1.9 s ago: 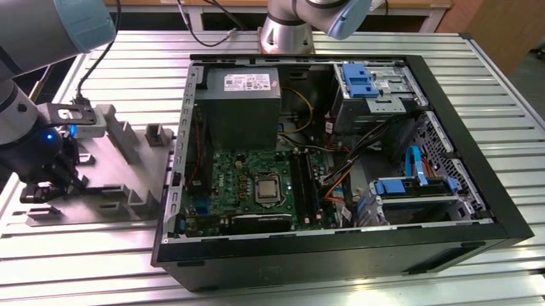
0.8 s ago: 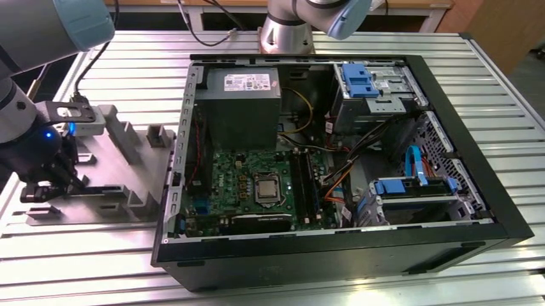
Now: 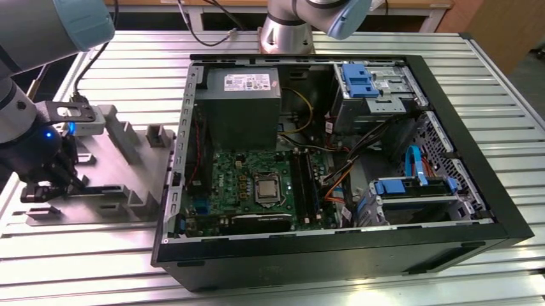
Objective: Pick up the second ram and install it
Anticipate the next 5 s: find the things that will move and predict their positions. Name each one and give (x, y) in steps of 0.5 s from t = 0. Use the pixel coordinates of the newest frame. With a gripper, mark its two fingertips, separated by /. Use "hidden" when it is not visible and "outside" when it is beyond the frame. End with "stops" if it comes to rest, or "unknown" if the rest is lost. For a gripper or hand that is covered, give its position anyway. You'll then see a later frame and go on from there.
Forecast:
blue RAM stick: (81, 191) (81, 191) (81, 191) (81, 191) (81, 191) (81, 191) (80, 190) (77, 188) (74, 184) (70, 180) (65, 174)
gripper: (75, 192)/(75, 193) (75, 192)/(75, 193) (75, 192)/(75, 193) (75, 192)/(75, 193) (75, 192)/(75, 193) (75, 192)/(75, 193) (75, 192)/(75, 193) (73, 190)/(72, 190) (69, 186)/(68, 187) (63, 181)/(62, 181) (57, 175)/(56, 176)

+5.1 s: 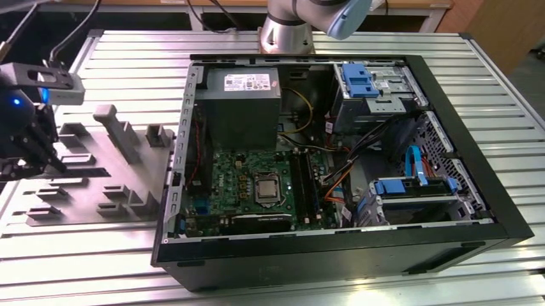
blue RAM stick: (64, 173) (56, 165) (48, 157) (39, 147) (29, 136) (17, 125) (7, 114) (2, 104) (3, 100) (8, 100) (13, 99)
gripper: (55, 174)/(55, 175) (47, 166)/(47, 167) (37, 158)/(37, 159) (27, 149)/(27, 149) (16, 138)/(15, 139) (3, 127)/(2, 128) outside outside outside outside outside

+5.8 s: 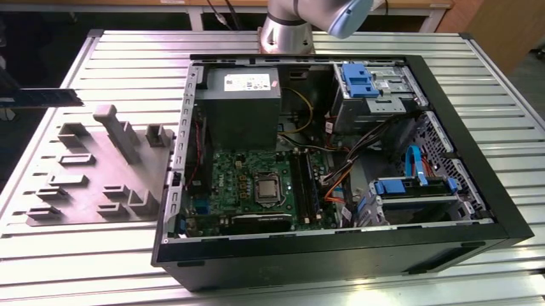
blue RAM stick: (20, 99) (40, 98) (59, 98) (78, 97) (97, 97) (116, 97) (136, 96) (155, 96) (178, 96) (204, 95) (225, 95)
gripper: (8, 98)/(8, 99) (27, 98)/(27, 99) (47, 98)/(47, 98) (69, 97)/(68, 98) (90, 97)/(89, 98) (110, 97)/(110, 97) (131, 96)/(130, 97) (151, 96)/(150, 97) (170, 96)/(170, 96) (191, 95)/(191, 96) (220, 95)/(220, 96)

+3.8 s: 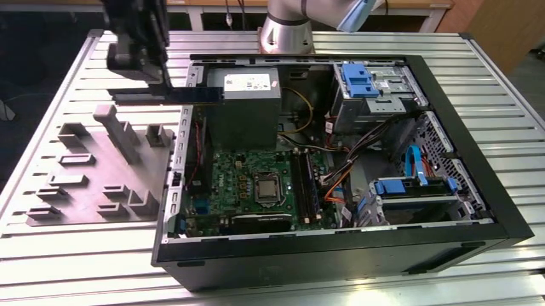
blue RAM stick: (167, 96) (194, 96) (217, 95) (235, 95) (257, 95) (272, 95) (277, 96) (278, 99) (278, 104) (278, 109) (278, 114)
gripper: (162, 96)/(162, 97) (182, 95)/(182, 96) (209, 95)/(208, 96) (231, 95)/(231, 95) (250, 94)/(250, 95) (268, 94)/(268, 95) (271, 94)/(271, 95) (271, 98)/(271, 99) (271, 103)/(271, 104) (271, 108)/(271, 109) (271, 113)/(271, 114)

